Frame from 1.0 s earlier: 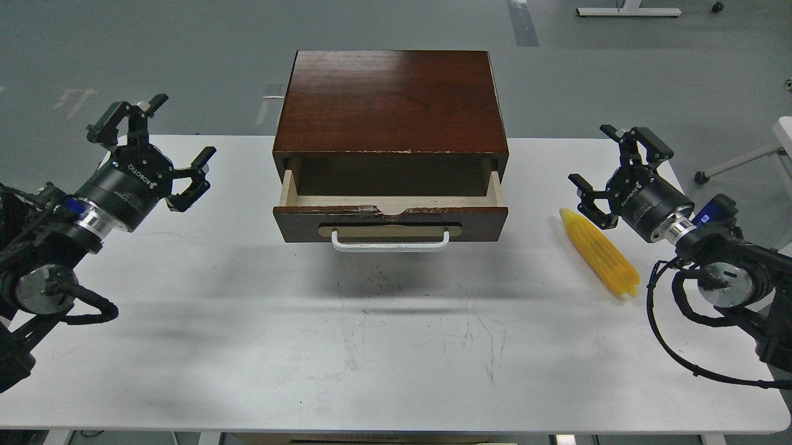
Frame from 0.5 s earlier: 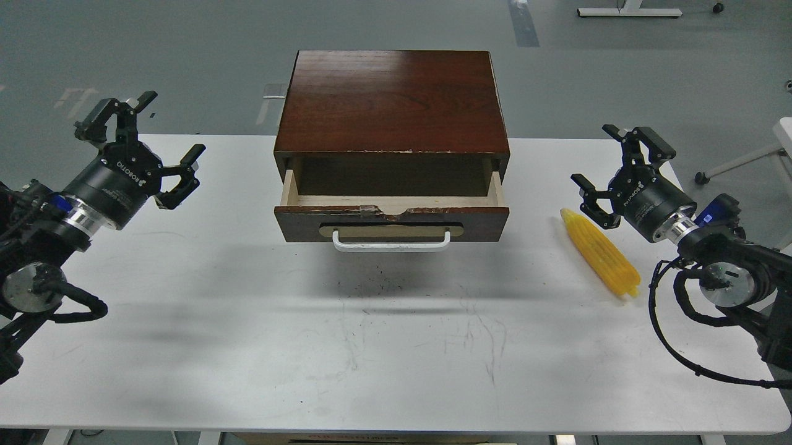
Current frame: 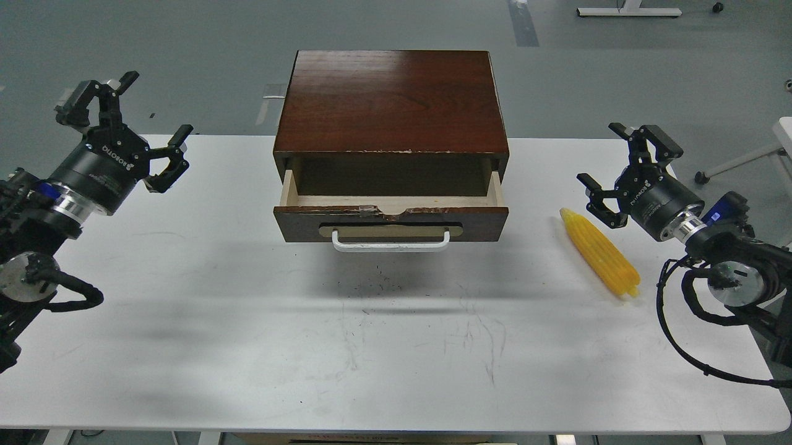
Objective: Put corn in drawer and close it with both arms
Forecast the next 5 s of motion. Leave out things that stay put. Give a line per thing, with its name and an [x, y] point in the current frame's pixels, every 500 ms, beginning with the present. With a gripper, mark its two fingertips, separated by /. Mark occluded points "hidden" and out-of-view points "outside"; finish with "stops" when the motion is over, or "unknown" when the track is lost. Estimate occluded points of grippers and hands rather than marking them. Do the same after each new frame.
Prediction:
yellow corn cob: [600, 253] [600, 253] [600, 253] [600, 253] [600, 253] [592, 225] [553, 110] [480, 138] [406, 165] [379, 175] [387, 181]
robot's left gripper: [124, 69]/[179, 116] [123, 65]/[180, 113] [125, 65]/[181, 114] [123, 63]/[180, 112] [124, 65]/[180, 113] [123, 66]/[180, 114] [113, 62]/[170, 111] [103, 57]/[161, 107] [99, 56]/[157, 106] [96, 55]/[155, 106] [123, 63]/[169, 115]
robot's right gripper: [614, 126]/[583, 172] [631, 97]/[633, 140] [633, 189]/[672, 193] [618, 225]/[658, 221] [577, 251]/[613, 243] [593, 255]/[595, 254] [541, 79]/[544, 78] [381, 137]/[383, 134] [388, 190]/[394, 166] [374, 162]/[396, 112] [475, 48]/[510, 52]

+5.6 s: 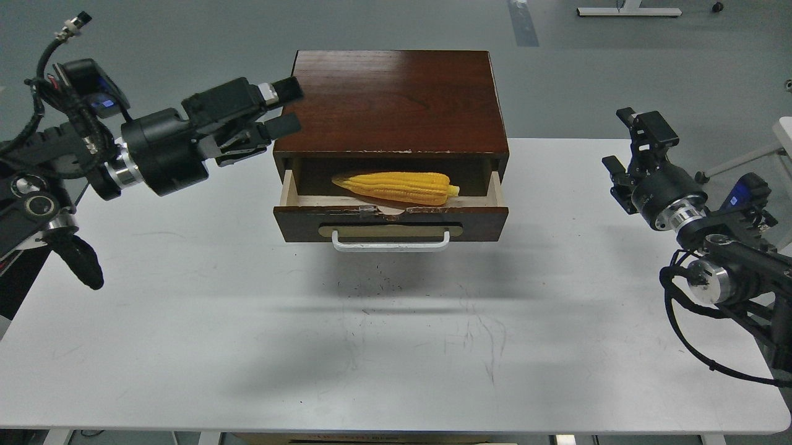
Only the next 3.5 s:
yellow corn cob: [396, 188] [396, 188] [396, 188] [396, 186] [394, 169] hidden hidden hidden
wooden drawer with white handle: [391, 208] [391, 208] [391, 208] [391, 206] [389, 192] [390, 178] stops
robot's left gripper: [297, 83]/[300, 115] [433, 299]/[429, 295] [422, 282]/[422, 282] [391, 249]/[391, 249] [379, 223]/[379, 223] [372, 194]/[372, 194] [371, 201]/[370, 205] [241, 84]/[278, 137]
robot's right gripper: [623, 112]/[608, 155] [633, 129]/[617, 171] [629, 144]/[615, 186] [627, 146]/[613, 188] [626, 149]/[612, 191] [626, 152]/[612, 193] [626, 152]/[611, 193] [622, 132]/[594, 174]

